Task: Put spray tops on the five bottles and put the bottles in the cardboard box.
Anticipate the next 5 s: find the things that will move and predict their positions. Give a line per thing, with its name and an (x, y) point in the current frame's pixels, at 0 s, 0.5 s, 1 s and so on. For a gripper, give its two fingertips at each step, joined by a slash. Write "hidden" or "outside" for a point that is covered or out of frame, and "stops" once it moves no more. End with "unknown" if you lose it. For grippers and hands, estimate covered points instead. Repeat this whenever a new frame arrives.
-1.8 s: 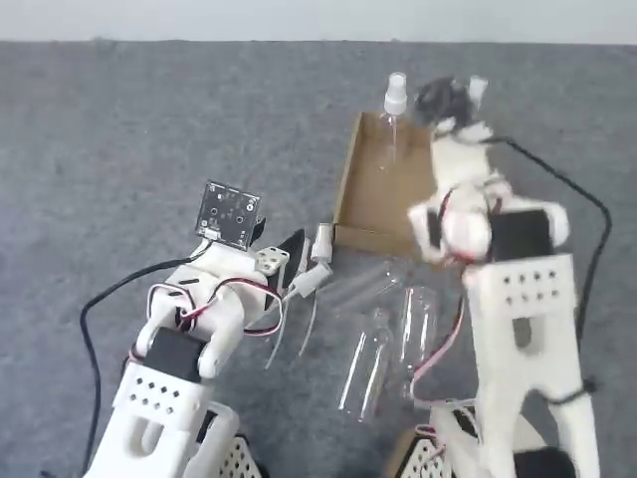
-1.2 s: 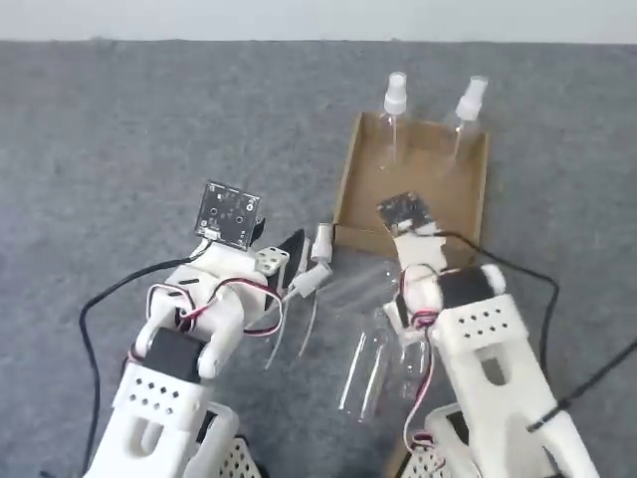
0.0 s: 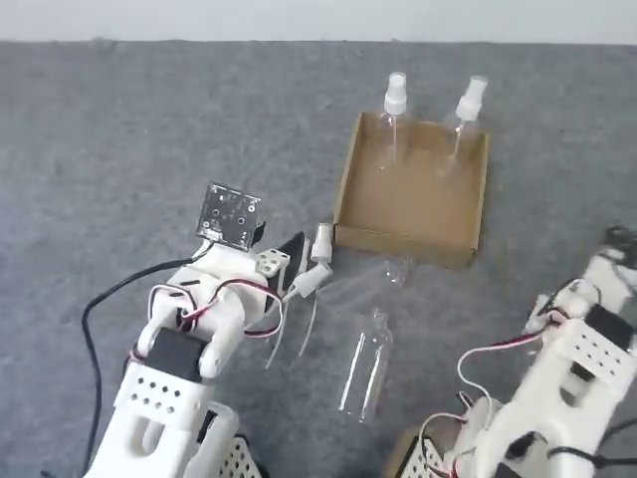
clear plastic bottle: hidden (575, 315) (575, 311) (574, 304) (576, 305) (582, 310) (589, 313) stops
left gripper: (265, 221)/(303, 231) (265, 221)/(303, 231) (266, 221)/(304, 231) (266, 221)/(304, 231) (266, 221)/(304, 231) (263, 222)/(301, 230) (229, 224)/(269, 227) (222, 238)/(263, 242) (231, 250)/(271, 255) stops
right gripper: (543, 328)/(569, 347) (571, 306)/(581, 334) (578, 302)/(586, 314) (572, 308)/(588, 287) (576, 320)/(582, 288) (571, 318)/(591, 294) (572, 307)/(603, 300) (574, 301)/(607, 303) stops

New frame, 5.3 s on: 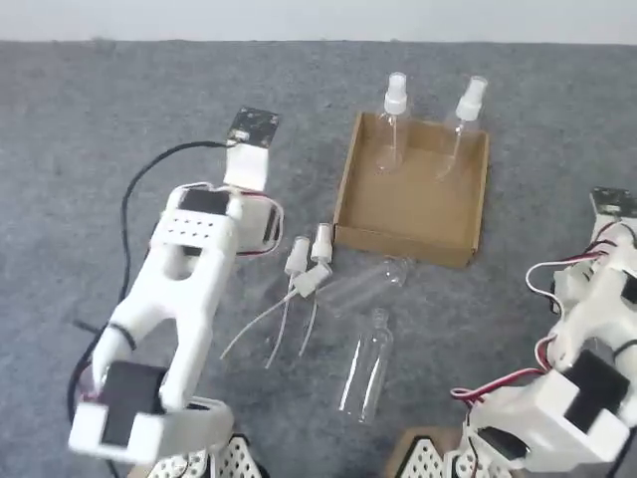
clear plastic bottle: (591, 312) (591, 312) (591, 312) (593, 303) (592, 296) (592, 290) hidden (344, 267) (325, 272) (308, 277) (304, 281)
white spray top with tube: (291, 282) (287, 282) (256, 276) (239, 276) (230, 275) (224, 273) hidden (134, 183) (158, 167) (176, 148) (205, 154)
white spray top with tube: (292, 294) (292, 295) (293, 285) (289, 291) (284, 290) (278, 289) stops
left gripper: (233, 242)/(274, 248) (269, 248)/(296, 256) (262, 246)/(279, 252) (243, 244)/(260, 249) (232, 242)/(250, 246) (224, 239)/(242, 243) (202, 193)/(222, 194) (146, 138)/(168, 137) (140, 102)/(163, 101) (156, 80)/(178, 77) (187, 90)/(208, 88)
right gripper: (571, 301)/(604, 299) (571, 301)/(604, 299) (571, 302)/(604, 300) (573, 288)/(606, 286) (573, 278)/(606, 276) (572, 269)/(605, 267) (498, 242)/(535, 235) (367, 252)/(402, 230) (286, 274)/(322, 243) (264, 274)/(304, 241) (257, 277)/(299, 244)

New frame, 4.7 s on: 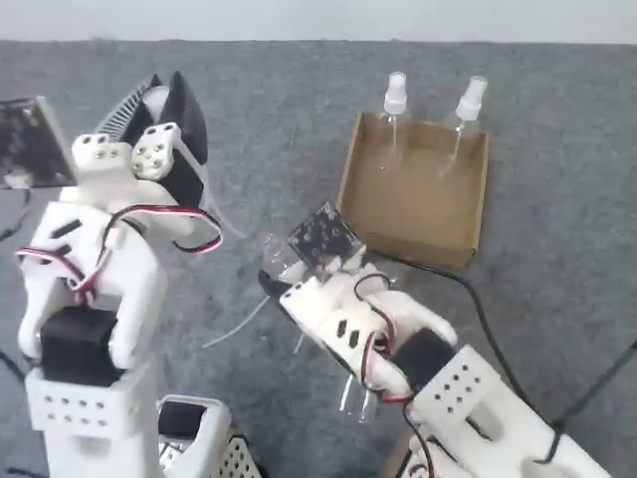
white spray top with tube: (177, 142) (223, 161) (243, 203) (259, 213) (268, 230) (270, 238) (271, 238) (270, 238) (272, 241) (276, 246) (276, 246)
left gripper: (155, 74)/(177, 71) (208, 101)/(228, 100) (230, 156)/(248, 154) (246, 165)/(264, 165) (247, 176)/(295, 183) (218, 176)/(267, 176) (216, 176)/(267, 177) (195, 176)/(246, 176) (199, 177)/(248, 178) (229, 178)/(276, 182) (230, 177)/(276, 180)
right gripper: (261, 271)/(302, 239) (255, 282)/(297, 247) (261, 287)/(295, 242) (258, 266)/(286, 223) (262, 269)/(293, 227) (256, 260)/(290, 230) (256, 260)/(290, 230) (257, 262)/(291, 232) (259, 265)/(292, 235) stops

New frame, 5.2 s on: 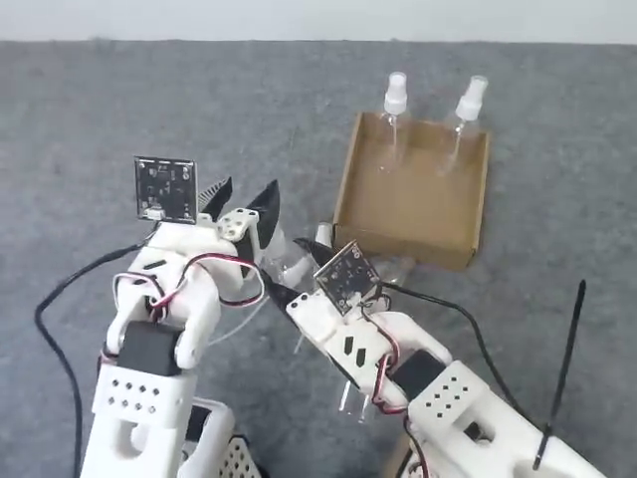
clear plastic bottle: (307, 276) (307, 276) (307, 276) (307, 276) (304, 275) (303, 275) (303, 275) (303, 275) (307, 267) (318, 224) (303, 205)
white spray top with tube: (276, 246) (276, 246) (276, 246) (276, 246) (275, 245) (273, 243) (273, 243) (273, 243) (280, 234) (295, 181) (280, 158)
left gripper: (231, 176)/(277, 179) (231, 177)/(277, 180) (231, 177)/(277, 179) (231, 176)/(276, 178) (216, 173)/(263, 175) (186, 153)/(240, 156) (173, 163)/(228, 166) (192, 180)/(241, 184) (210, 192)/(258, 198) (213, 220)/(267, 227) (234, 229)/(289, 253)
right gripper: (261, 270)/(294, 239) (261, 270)/(294, 240) (261, 270)/(294, 240) (261, 269)/(294, 239) (260, 268)/(293, 238) (260, 267)/(293, 237) (260, 267)/(293, 237) (260, 267)/(293, 237) (264, 256)/(298, 228) (275, 204)/(316, 178) (262, 187)/(305, 162)

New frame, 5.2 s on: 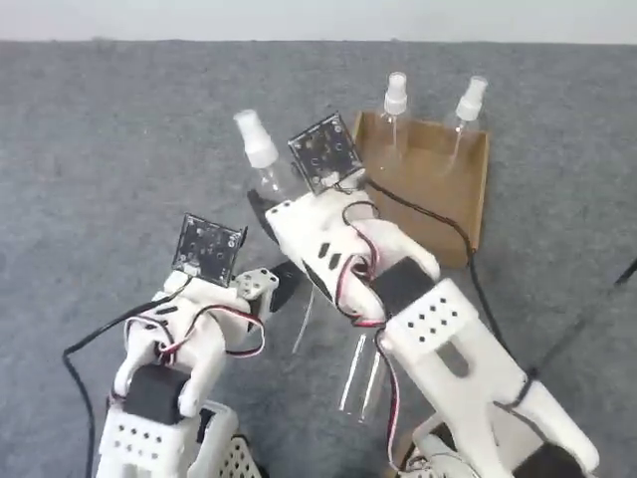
clear plastic bottle: (290, 204) (306, 226) (356, 182) (368, 176) (370, 179) (362, 179) (384, 176) (379, 179) (377, 179) (381, 179) (384, 178)
white spray top with tube: (266, 157) (299, 186) (354, 142) (369, 137) (373, 141) (367, 142) (390, 140) (385, 146) (383, 146) (388, 146) (391, 147)
left gripper: (247, 227)/(302, 262) (249, 226)/(303, 261) (250, 231)/(284, 245) (251, 231)/(273, 238) (252, 229)/(264, 232) stops
right gripper: (250, 190)/(293, 164) (270, 204)/(315, 177) (324, 156)/(373, 147) (340, 149)/(387, 145) (345, 153)/(391, 150) (339, 148)/(384, 149) (367, 154)/(408, 154) (362, 155)/(402, 158) (361, 158)/(401, 159) (362, 155)/(406, 157) (363, 154)/(412, 155)

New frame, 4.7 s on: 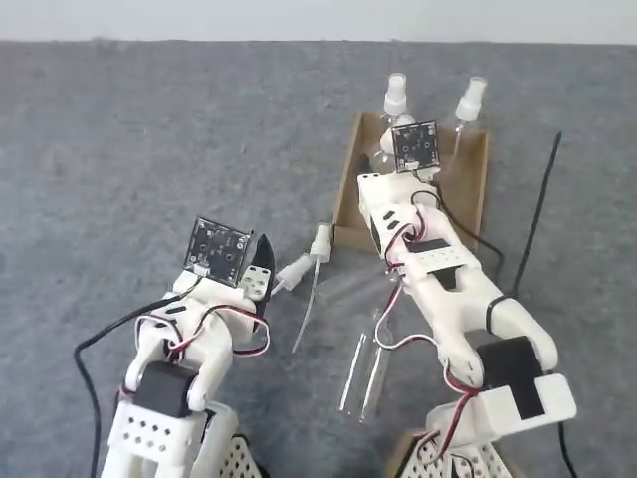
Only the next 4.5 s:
right gripper: (363, 154)/(409, 156) (362, 154)/(414, 154) (362, 154)/(414, 154) (363, 145)/(416, 145) (363, 130)/(419, 129) (364, 116)/(421, 113) (348, 185)/(401, 177) (333, 264)/(381, 252) (338, 297)/(387, 293) (337, 354)/(384, 341)

